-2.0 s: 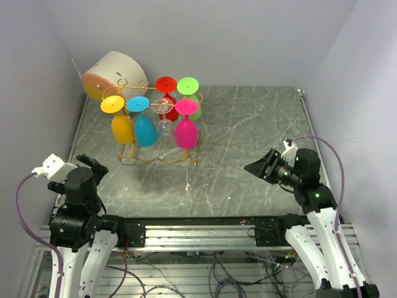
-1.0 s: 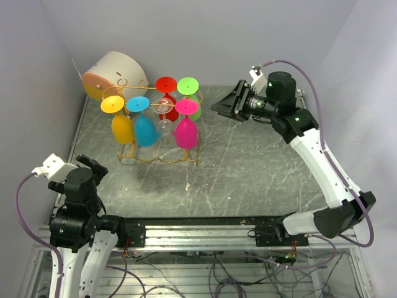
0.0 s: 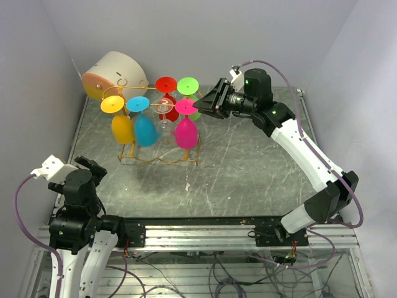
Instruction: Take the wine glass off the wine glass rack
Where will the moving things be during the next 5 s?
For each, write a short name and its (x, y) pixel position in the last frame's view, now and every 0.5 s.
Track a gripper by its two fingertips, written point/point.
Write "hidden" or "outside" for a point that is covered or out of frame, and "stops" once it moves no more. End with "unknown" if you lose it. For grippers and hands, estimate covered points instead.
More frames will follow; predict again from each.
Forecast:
pink plastic wine glass: (187, 125) (187, 125) (187, 124) (186, 125) (190, 122) (185, 122) (188, 123) (189, 126) (191, 133) (205, 145) (234, 154)
robot's left gripper: (77, 176)/(92, 161) (77, 176)/(92, 161) (77, 176)/(91, 162) (77, 176)/(91, 162) (77, 176)/(91, 162) (75, 178)/(93, 160) (76, 177)/(93, 160) (75, 178)/(93, 160) (75, 177)/(92, 160) (74, 176)/(92, 159) (130, 156)/(137, 152)
robot's right gripper: (194, 105)/(198, 110) (193, 105)/(196, 108) (192, 104)/(195, 107) (191, 106)/(192, 108) (194, 107)/(194, 108) (192, 108)/(192, 109) (195, 109)/(195, 109) (195, 114)/(195, 115) (194, 117)/(194, 118) (212, 140)/(212, 141) (240, 163)/(240, 163)

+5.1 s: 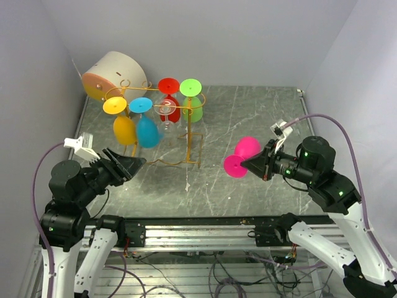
pink plastic wine glass: (243, 156) (242, 145) (235, 146) (243, 151) (247, 145) (224, 143) (187, 151) (173, 155) (177, 144) (176, 141) (168, 141)
robot's left gripper: (136, 162)/(144, 158) (142, 176)/(149, 173) (143, 178)/(151, 173) (146, 181)/(151, 174) (145, 180)/(150, 174) (146, 179)/(151, 171) (148, 175)/(151, 168) (146, 173)/(148, 165) (145, 176)/(145, 165) stops
robot's right gripper: (241, 163)/(242, 162) (237, 153)/(237, 152) (222, 160)/(223, 159) (219, 173)/(220, 173) (229, 166)/(230, 166) (204, 173)/(205, 172) (183, 194)/(183, 192) (173, 193)/(173, 191) (170, 181)/(170, 180) (167, 178)/(167, 177) (158, 180)/(159, 179)

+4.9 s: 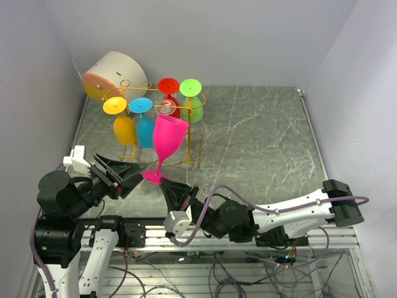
pink plastic wine glass: (167, 142) (168, 139) (166, 140) (165, 143) (168, 150) (173, 163) (177, 174) (178, 168) (187, 155) (243, 100) (273, 98)
robot's left gripper: (143, 174)/(144, 164) (143, 173)/(144, 164) (142, 171)/(143, 163) (142, 166)/(142, 164) (143, 166)/(143, 166) (146, 173)/(146, 173) (143, 179)/(143, 179) (141, 180)/(141, 180) (126, 168)/(129, 166) (112, 147)/(117, 144) (113, 141)/(117, 139)
robot's right gripper: (159, 181)/(159, 180) (158, 176)/(159, 175) (154, 180)/(155, 179) (153, 179)/(154, 178) (161, 179)/(170, 167) (202, 179)/(212, 169) (213, 178)/(226, 165) (195, 184)/(204, 175) (209, 143)/(210, 142) (267, 101)/(269, 100) (313, 99)/(314, 99)

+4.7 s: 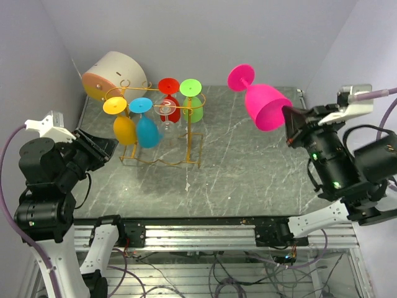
pink plastic wine glass: (262, 101) (284, 96) (259, 95) (259, 89) (258, 111) (249, 141) (255, 140) stops
robot's left gripper: (112, 142)/(116, 140) (113, 144)/(117, 141) (112, 146)/(116, 144) (113, 149)/(117, 147) (114, 153)/(118, 151) (115, 161)/(120, 158) (113, 169)/(118, 165) (114, 169)/(121, 165) (127, 155)/(131, 149) (129, 126)/(131, 120) (120, 125)/(124, 120)
robot's right gripper: (285, 104)/(287, 104) (306, 101)/(308, 101) (247, 115)/(249, 115) (276, 67)/(278, 67) (269, 120)/(270, 120) (262, 139)/(263, 139) (266, 137)/(269, 137) (267, 126)/(278, 129) (246, 108)/(254, 109) (236, 105)/(240, 106) (181, 99)/(187, 100)

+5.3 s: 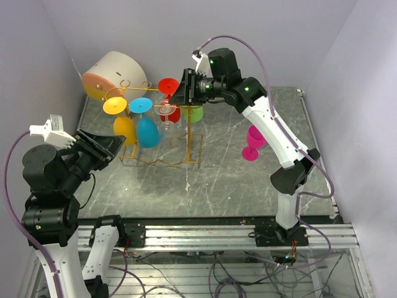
clear wine glass: (167, 123) (167, 123) (169, 120) (171, 118) (171, 116) (171, 113) (168, 116) (168, 117) (165, 120) (160, 124) (157, 126)
robot's left gripper: (119, 140)/(123, 136) (118, 144)/(123, 140) (120, 147)/(124, 143) (120, 147)/(125, 143) (120, 147)/(125, 143) (120, 148)/(125, 143) (121, 146)/(126, 141) (124, 143)/(128, 138) (132, 137)/(135, 130) (134, 131)/(137, 125) (137, 126)/(139, 120)
robot's right gripper: (169, 102)/(176, 103) (167, 106)/(175, 106) (167, 104)/(169, 104) (168, 102)/(169, 103) (170, 99)/(171, 100) (169, 98)/(169, 98) (168, 99)/(168, 99) (168, 101)/(169, 102) (166, 102)/(166, 102) (163, 107)/(164, 108) (155, 112)/(155, 112)

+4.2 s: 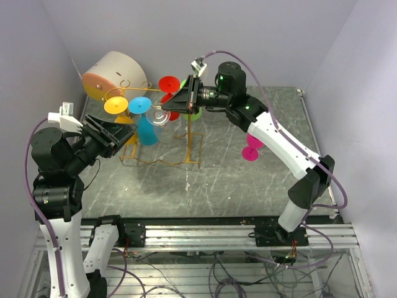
clear wine glass: (162, 123) (159, 125) (156, 127) (150, 128) (147, 131) (151, 135) (155, 134) (153, 139) (153, 142) (155, 144) (164, 141)
robot's left gripper: (132, 132)/(135, 125) (137, 130)/(139, 124) (136, 124)/(138, 118) (136, 123)/(138, 118) (138, 121)/(138, 121) (138, 126)/(138, 126) (124, 129)/(124, 129) (115, 143)/(115, 143) (113, 146)/(113, 146) (113, 149)/(113, 149) (115, 140)/(111, 142)
robot's right gripper: (162, 107)/(163, 107) (160, 109)/(161, 110) (156, 110)/(157, 111) (150, 111)/(150, 112) (146, 116)/(147, 116) (166, 119)/(168, 120) (186, 136)/(186, 132) (193, 141)/(189, 133) (189, 139)/(182, 130) (191, 139)/(186, 134) (198, 141)/(197, 140)

